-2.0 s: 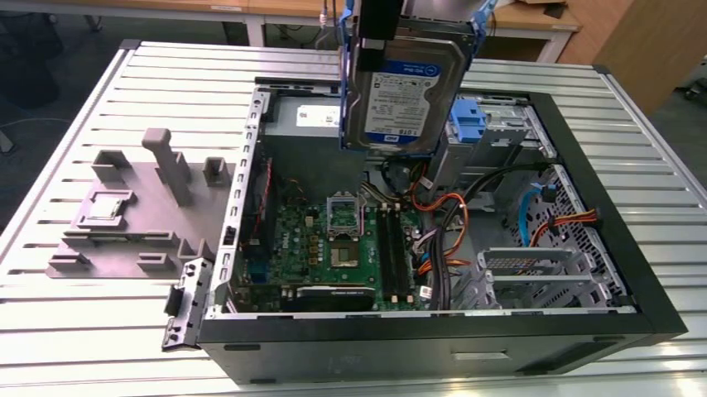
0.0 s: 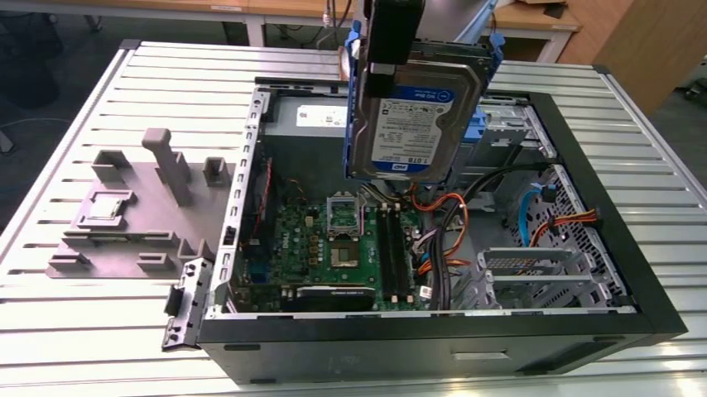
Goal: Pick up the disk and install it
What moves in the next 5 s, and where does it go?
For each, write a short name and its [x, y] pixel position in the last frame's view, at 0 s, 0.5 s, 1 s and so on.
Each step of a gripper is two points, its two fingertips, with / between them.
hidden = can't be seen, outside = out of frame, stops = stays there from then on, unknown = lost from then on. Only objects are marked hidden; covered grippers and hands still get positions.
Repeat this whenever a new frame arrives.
hard drive in blue caddy: [415, 110] [417, 110] [418, 111] [420, 111] [428, 111] [429, 111] [430, 112] [431, 113] [432, 117] [433, 120] [436, 124]
gripper: [377, 75]/[378, 94] [380, 75]/[380, 94] [380, 75]/[380, 94] [383, 75]/[383, 94] [391, 76]/[392, 94] [392, 76]/[393, 94] [392, 76]/[393, 94] [393, 79]/[394, 98] [395, 88]/[396, 108] stops

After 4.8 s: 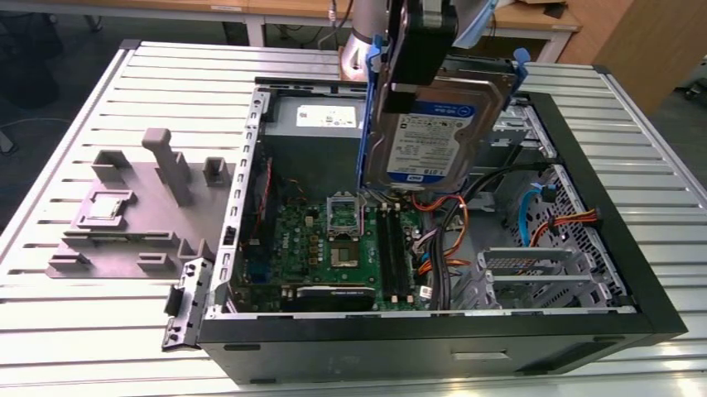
hard drive in blue caddy: [433, 122] [440, 125] [448, 128] [455, 131] [461, 135] [464, 140] [469, 148] [476, 153] [486, 156] stops
gripper: [396, 88]/[396, 109] [398, 92]/[399, 114] [408, 95]/[410, 117] [420, 96]/[422, 118] [424, 98]/[426, 120] [426, 105]/[429, 128] [428, 113]/[431, 136] [437, 118]/[441, 142] [447, 119]/[451, 144] stops

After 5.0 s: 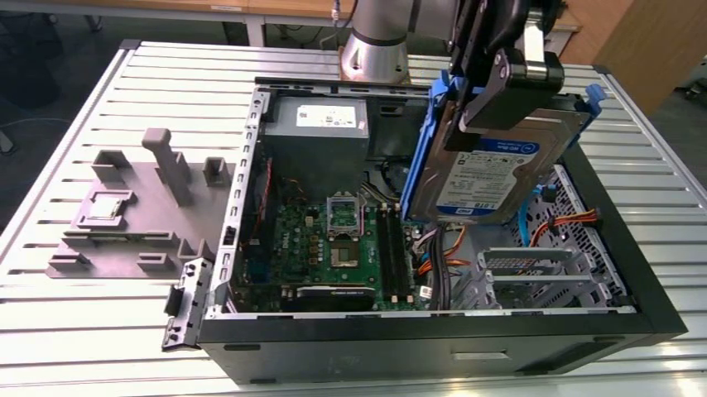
hard drive in blue caddy: [492, 157] [499, 157] [504, 157] [507, 161] [511, 168] [516, 169] [524, 172] [536, 179] [544, 183] [551, 187] [558, 190]
gripper: [452, 120]/[456, 144] [456, 120]/[461, 145] [466, 121]/[471, 145] [468, 126]/[473, 151] [472, 131]/[478, 157] [477, 133]/[484, 159] [488, 136]/[495, 161] [498, 144]/[506, 170] [507, 148]/[515, 175] [515, 151]/[524, 178] [520, 154]/[529, 180]

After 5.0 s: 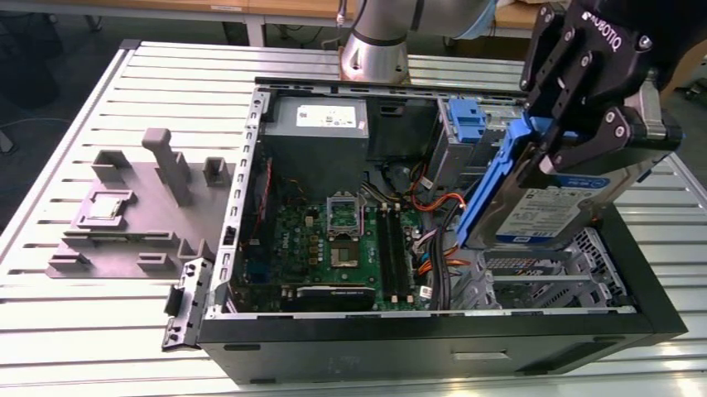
hard drive in blue caddy: [558, 190] [562, 191] [566, 191] [570, 192] [574, 193] [579, 195] [583, 197] [585, 199] [585, 202] stops
gripper: [520, 154]/[529, 180] [523, 156]/[533, 182] [528, 156]/[538, 183] [533, 158]/[543, 184] [540, 159]/[550, 185] [546, 160]/[556, 186] [550, 162]/[561, 187] [550, 166]/[561, 192] [552, 171]/[563, 197] stops

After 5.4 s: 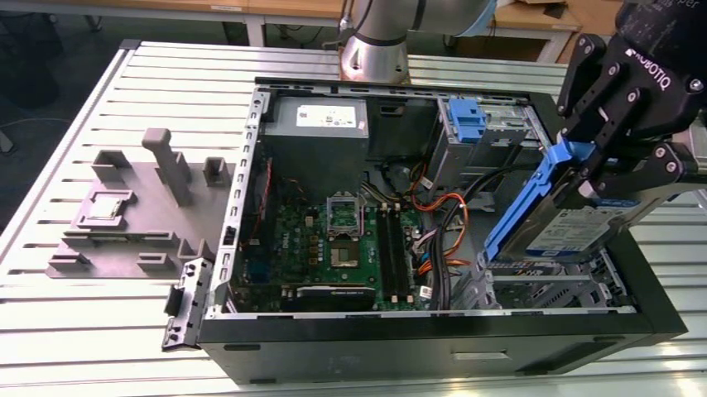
hard drive in blue caddy: [587, 210] [586, 213] [585, 217] [584, 221] [583, 223] [583, 224] [582, 224] [582, 225] [582, 225] [582, 225] [574, 233]
gripper: [554, 174]/[565, 201] [554, 177]/[565, 203] [554, 179]/[565, 206] [552, 188]/[563, 214] stops

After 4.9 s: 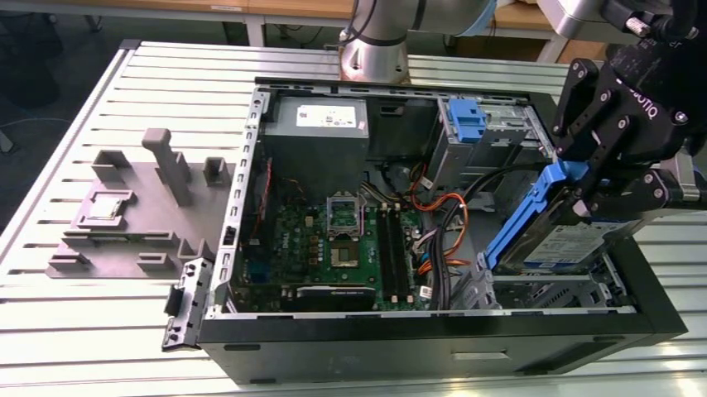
hard drive in blue caddy: [582, 225] [540, 265] [515, 289] stops
gripper: [550, 190]/[561, 216] [550, 190]/[561, 217] [549, 186]/[563, 220] [549, 186]/[563, 220] [549, 187]/[562, 219] [553, 198]/[557, 209] [555, 203]/[555, 203] stops

